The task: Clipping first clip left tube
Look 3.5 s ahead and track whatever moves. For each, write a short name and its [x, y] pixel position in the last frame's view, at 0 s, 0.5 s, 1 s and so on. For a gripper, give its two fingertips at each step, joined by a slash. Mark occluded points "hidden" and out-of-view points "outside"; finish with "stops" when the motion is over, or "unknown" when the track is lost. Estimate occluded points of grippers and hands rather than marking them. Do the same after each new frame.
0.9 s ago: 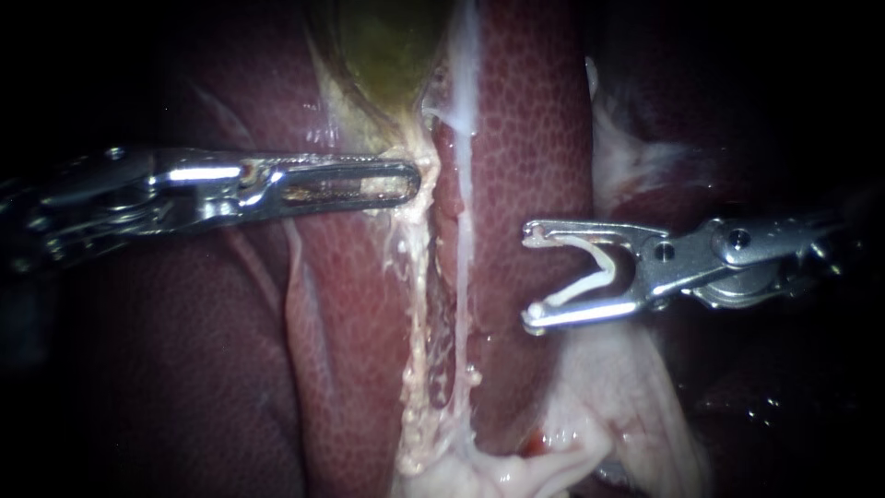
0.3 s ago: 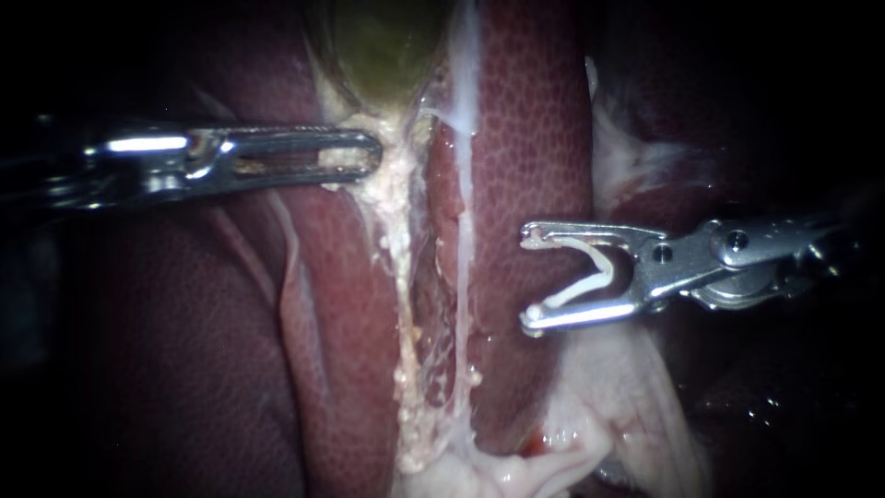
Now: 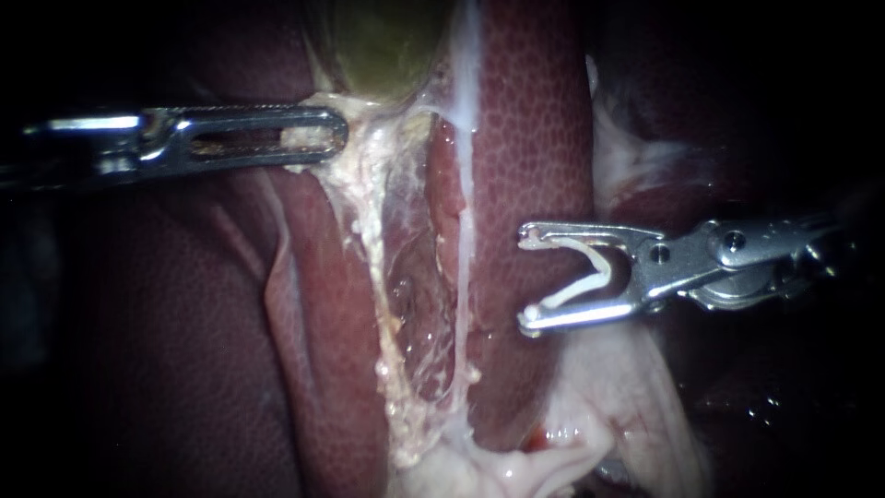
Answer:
white surgical clip: [570, 275] [566, 278] [458, 322] [423, 344] [405, 368] [377, 375] [365, 376] [360, 366]
cream-colored tissue tube: [380, 288] [373, 286] [373, 286] [368, 286] [364, 286] stops
right gripper: [520, 234]/[521, 324] [514, 237]/[516, 328] [411, 285]/[411, 369] [386, 305]/[378, 388] [371, 328]/[362, 414] [331, 341]/[338, 421] [316, 353]/[326, 415] [311, 362]/[315, 386]

